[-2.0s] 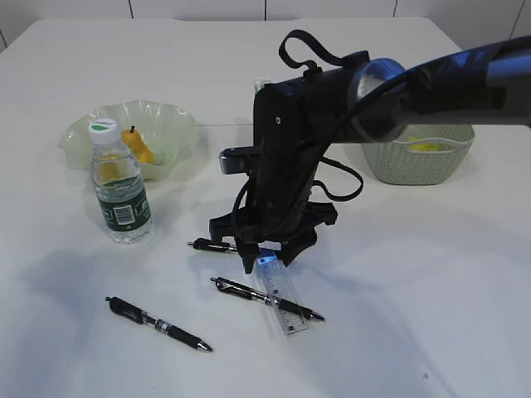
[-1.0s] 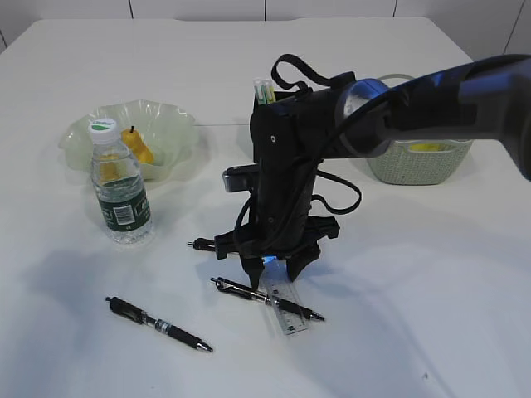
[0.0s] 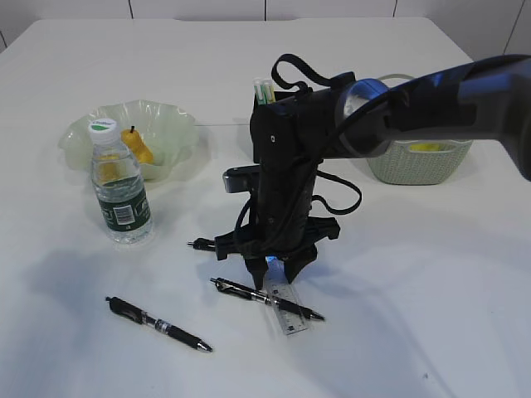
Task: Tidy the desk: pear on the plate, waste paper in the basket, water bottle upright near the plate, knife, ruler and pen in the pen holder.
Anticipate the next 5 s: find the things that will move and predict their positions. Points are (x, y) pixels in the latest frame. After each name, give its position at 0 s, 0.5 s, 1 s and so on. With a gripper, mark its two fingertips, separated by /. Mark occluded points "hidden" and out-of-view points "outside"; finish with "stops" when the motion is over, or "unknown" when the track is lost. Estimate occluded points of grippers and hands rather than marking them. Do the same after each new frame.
clear plastic ruler: (275, 279) (276, 281) (276, 281) (278, 281) (278, 274) (275, 266) (264, 217) (267, 167) (285, 152) (290, 129) (287, 101)
robot's right gripper: (258, 284)/(285, 278) (261, 285)/(282, 280) (262, 286)/(282, 281) (263, 285)/(283, 281) (261, 275)/(281, 270) (263, 273)/(284, 268) (250, 223)/(270, 218) (253, 166)/(273, 160) (268, 154)/(287, 148) (287, 138)/(306, 134) (273, 106)/(291, 102)

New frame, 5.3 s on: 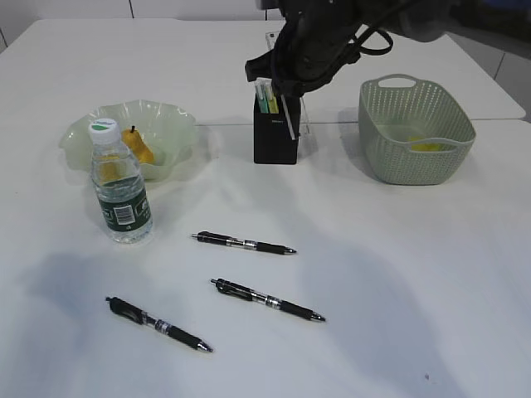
clear plastic ruler: (286, 85) (285, 55) (269, 47) (276, 38) (278, 54) (278, 59) (278, 60) (284, 58) (286, 58) (287, 64) (286, 108)
robot's right gripper: (280, 89)/(297, 86) (272, 42)/(289, 40) (256, 31)/(273, 28) (267, 39)/(283, 36) (268, 53)/(283, 50) (267, 63)/(283, 60) (268, 62)/(284, 60) (275, 62)/(291, 59) (276, 62)/(292, 60) (277, 67)/(294, 65) (277, 67)/(296, 65)

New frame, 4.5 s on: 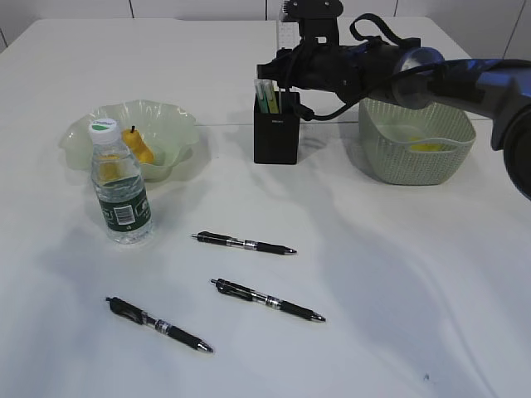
clear plastic ruler: (287, 65) (286, 108) (286, 108) (286, 108) (286, 108) (286, 108) (286, 108) hidden hidden hidden hidden
robot's right gripper: (277, 67)/(294, 65) (277, 67)/(296, 65) (279, 50)/(298, 48) (292, 13)/(313, 12) outside outside (285, 23)/(302, 12) (267, 101)/(280, 90) (238, 159)/(247, 145) (237, 178)/(245, 164) (239, 206)/(244, 192)

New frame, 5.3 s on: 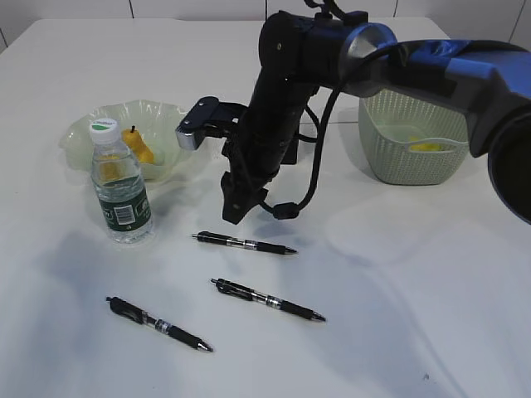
black gel pen: (244, 243) (244, 243) (244, 243) (244, 243) (245, 242) (246, 238) (240, 232) (219, 201) (207, 175) (207, 154) (200, 136)
robot's right gripper: (232, 217)/(237, 203) (226, 242)/(231, 228) (234, 245)/(238, 230) (235, 247)/(239, 232) (240, 246)/(243, 231) (245, 240)/(246, 236) (238, 239)/(239, 235) (209, 199)/(211, 195) (204, 176)/(206, 172) (204, 154)/(207, 151) (196, 136)/(200, 134)

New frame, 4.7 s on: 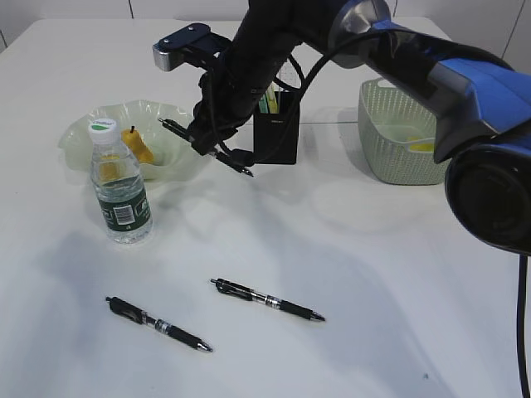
black gel pen: (206, 147) (198, 130) (203, 112) (209, 97) (222, 82) (229, 65) (230, 54) (233, 55) (240, 47) (248, 46) (252, 53)
robot's right gripper: (201, 147)/(204, 144) (194, 126)/(198, 124) (199, 109)/(203, 108) (205, 95)/(209, 94) (213, 81)/(217, 80) (224, 62)/(228, 62) (226, 47)/(230, 46) (229, 54)/(233, 53) (237, 43)/(241, 42) (245, 34)/(249, 33) (248, 52)/(252, 51)

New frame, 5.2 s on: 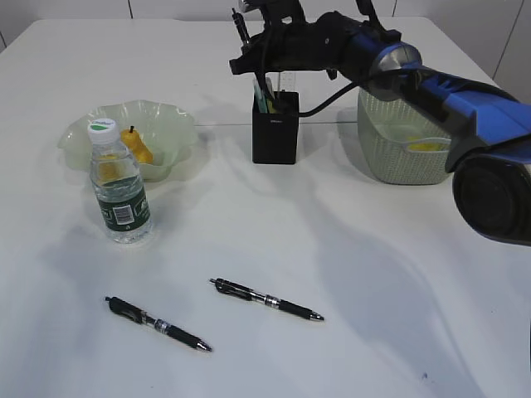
clear plastic ruler: (286, 108) (286, 108) (286, 108) (286, 108) (286, 108) (286, 108) (283, 108) (280, 109) (277, 110) stops
black gel pen: (253, 56) (259, 64) (259, 67) (259, 66) (260, 59) (265, 56) (272, 58) (264, 52) (260, 38) (262, 25) (264, 9)
robot's right gripper: (252, 51)/(255, 50) (257, 60)/(261, 59) (257, 70)/(260, 69) (258, 63)/(262, 62) (259, 58)/(263, 58) (265, 48)/(269, 48) (271, 51)/(275, 51) (265, 48)/(269, 47) (258, 34)/(262, 33) (259, 18)/(263, 17) (260, 16)/(265, 15)

